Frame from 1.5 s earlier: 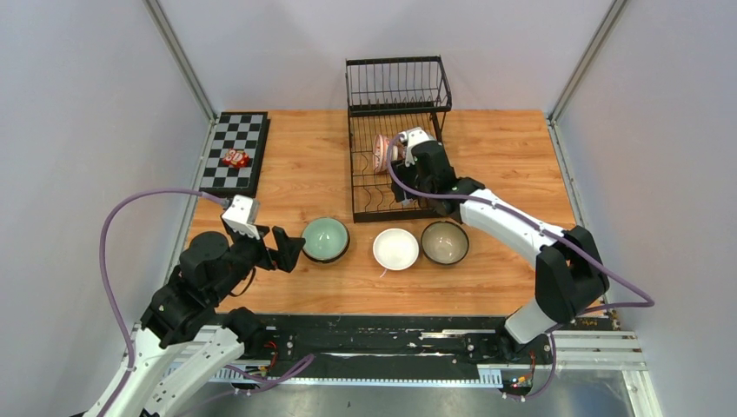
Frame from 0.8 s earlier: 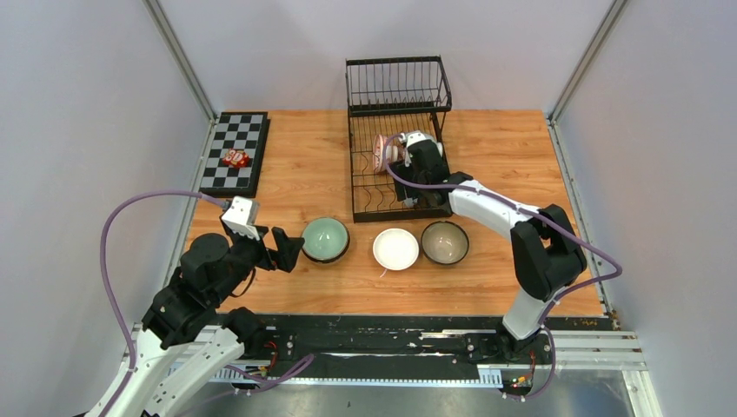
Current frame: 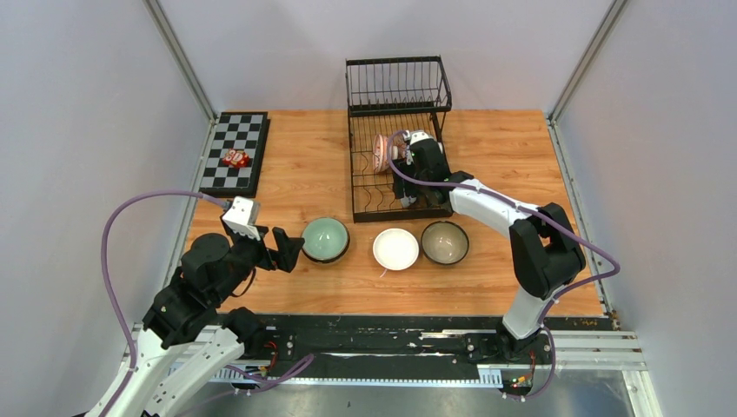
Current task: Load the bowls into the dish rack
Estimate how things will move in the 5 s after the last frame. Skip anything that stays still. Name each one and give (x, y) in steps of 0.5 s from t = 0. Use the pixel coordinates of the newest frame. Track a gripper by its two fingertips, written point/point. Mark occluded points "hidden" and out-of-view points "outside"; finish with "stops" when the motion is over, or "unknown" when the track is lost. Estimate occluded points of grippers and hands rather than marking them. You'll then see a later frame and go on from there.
robot's left gripper: (269, 227)/(303, 237) (269, 227)/(303, 237) (269, 227)/(303, 237) (269, 227)/(303, 237) (273, 228)/(307, 238) (286, 231)/(319, 239) (304, 235)/(334, 241) stops
robot's right gripper: (395, 188)/(416, 183) (395, 187)/(417, 183) (396, 187)/(421, 182) (398, 175)/(425, 169) (406, 177)/(435, 170) (418, 207)/(444, 197) (429, 236)/(452, 227) (422, 258)/(441, 248) (427, 262)/(438, 256) (428, 255)/(429, 255) (427, 255)/(427, 255)

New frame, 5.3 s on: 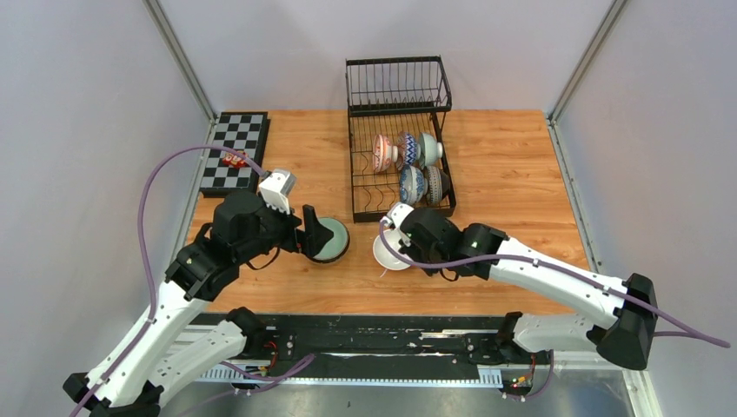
dark blue bowl with tan interior: hidden (402, 253) (390, 264) (378, 274) (371, 278) (368, 277) (363, 272) (353, 253) (348, 242) (346, 235) (345, 232)
robot's left gripper: (303, 221)/(332, 232) (318, 227)/(345, 240) (340, 244)/(364, 261) (351, 258)/(368, 271) (357, 266)/(362, 270) (360, 267)/(361, 267) (349, 260)/(351, 261) (338, 241)/(339, 241) (336, 229)/(338, 230) (337, 222)/(338, 223) (337, 215)/(338, 216)
robot's right gripper: (421, 258)/(421, 257) (399, 281)/(399, 281) (384, 305)/(384, 304) (382, 309)/(382, 308) (382, 305)/(381, 305) (381, 306)/(380, 303) (387, 282)/(389, 254) (382, 242)/(409, 210) (370, 234)/(397, 214) (358, 238)/(380, 221) (352, 239)/(370, 222)

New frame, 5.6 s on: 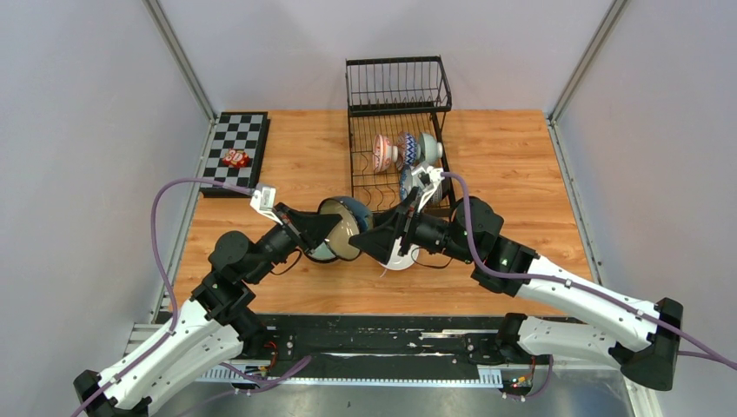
dark blue bowl with tan interior: (344, 228) (343, 226) (343, 225) (345, 228) (350, 233) (357, 235) (361, 253) (360, 269) stops
orange bowl with white interior: (395, 249) (395, 249) (395, 249) (395, 249) (395, 249) (396, 249) (403, 249) (422, 243) (426, 241) (419, 244) hidden
robot's left gripper: (338, 213)/(339, 213) (336, 211)/(337, 211) (335, 210)/(335, 211) (334, 209)/(339, 211) (324, 203)/(340, 207) (324, 208)/(345, 210) (352, 225)/(355, 226) (357, 224)/(357, 224) (354, 227)/(358, 228) (340, 237)/(358, 240) (332, 244)/(355, 249)
robot's right gripper: (349, 238)/(365, 221) (347, 235)/(363, 218) (347, 228)/(361, 216) (348, 228)/(362, 215) (353, 228)/(369, 214) (357, 221)/(376, 209) (364, 208)/(364, 208) (369, 204)/(370, 204) (374, 212)/(374, 212) (377, 223)/(387, 219) (378, 240)/(401, 230)

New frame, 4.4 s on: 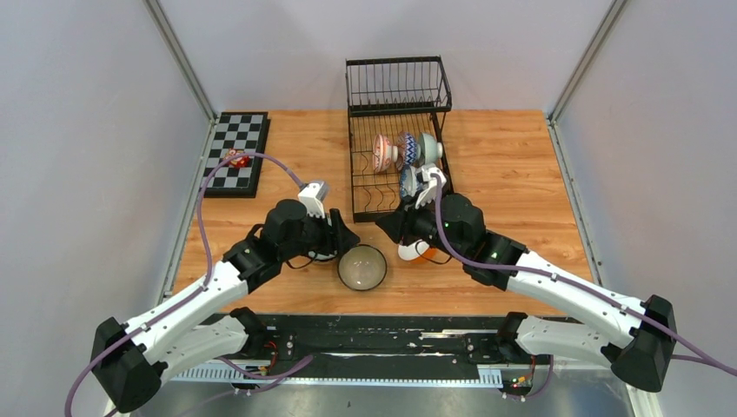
dark blue bowl with tan interior: (362, 267) (362, 267) (362, 267) (363, 268) (368, 269) (371, 271) (368, 268) (365, 266) (362, 264) (363, 259) (365, 247)
orange bowl with white interior: (419, 244) hidden (436, 234) (436, 234) (434, 234) stops
robot's left gripper: (344, 235)/(359, 238) (334, 242)/(356, 246) (330, 250)/(353, 255) (328, 259)/(351, 263) (329, 265)/(351, 269) (333, 271)/(356, 274) (339, 267)/(356, 267) (350, 265)/(352, 265) (350, 264)/(351, 264) (354, 256)/(355, 256) (360, 247)/(361, 247)
robot's right gripper: (377, 219)/(382, 217) (378, 236)/(401, 227) (378, 256)/(400, 246) (376, 262)/(387, 257) (381, 259)/(382, 259) (390, 256)/(390, 255) (388, 250)/(388, 250) (380, 243)/(381, 243) (376, 244)/(381, 240) (380, 251)/(410, 233) (379, 246)/(406, 231)

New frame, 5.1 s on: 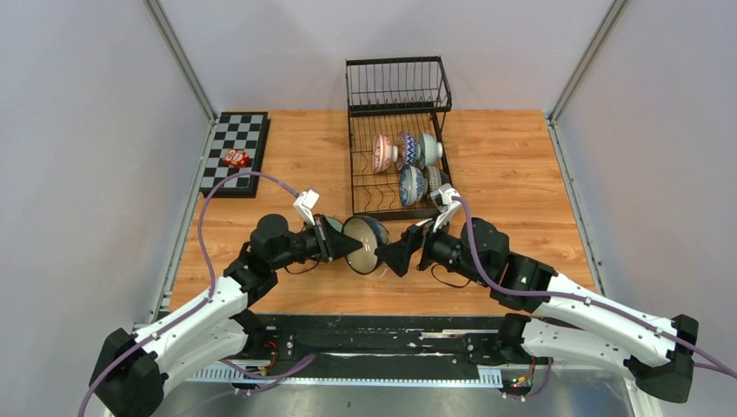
dark blue bowl with tan interior: (365, 244) (364, 237) (363, 235) (363, 233) (364, 232) (364, 230) (361, 225) (360, 222) (360, 221) (360, 219) (358, 215)
robot's left gripper: (360, 243)/(361, 243) (361, 234)/(361, 234) (360, 232)/(361, 232) (359, 233)/(359, 233) (360, 232)/(360, 232) (361, 230)/(362, 230) (359, 224)/(359, 224) (357, 220)/(357, 220) stops
robot's right gripper: (376, 248)/(401, 233) (367, 250)/(388, 234) (363, 248)/(383, 232) (360, 248)/(380, 232) (360, 247)/(381, 231) (361, 246)/(381, 229) (360, 238)/(379, 223) (357, 233)/(375, 219) (356, 233)/(375, 218) (355, 234)/(375, 217) (359, 228)/(375, 216)

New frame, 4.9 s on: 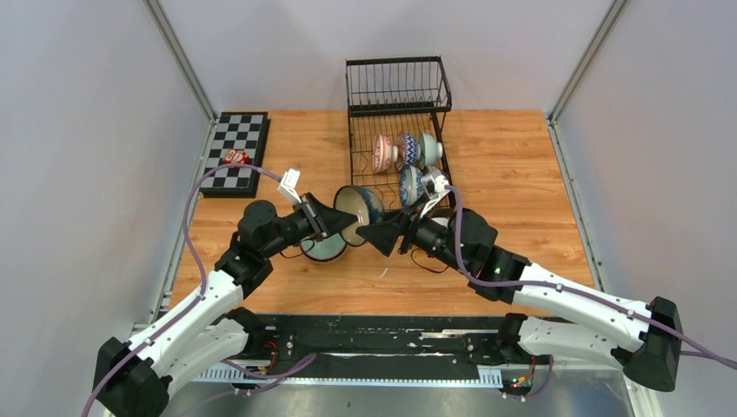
dark blue bowl with tan interior: (358, 215) (359, 214) (356, 219) (360, 215) (368, 208) (376, 197) (380, 190) (383, 185) stops
robot's left gripper: (356, 217)/(356, 217) (356, 216)/(357, 216) (356, 217)/(361, 215) (352, 216)/(360, 213) (341, 212)/(356, 208) (325, 208)/(345, 207) (313, 211)/(336, 213) (306, 214)/(330, 219) stops
robot's right gripper: (359, 227)/(374, 217) (359, 227)/(376, 215) (357, 231)/(373, 218) (359, 226)/(377, 214) (365, 218)/(385, 206) (370, 205)/(393, 196) (375, 194)/(399, 187) (372, 186)/(396, 179) (375, 180)/(399, 173) (383, 171)/(384, 171) (379, 175)/(393, 171)

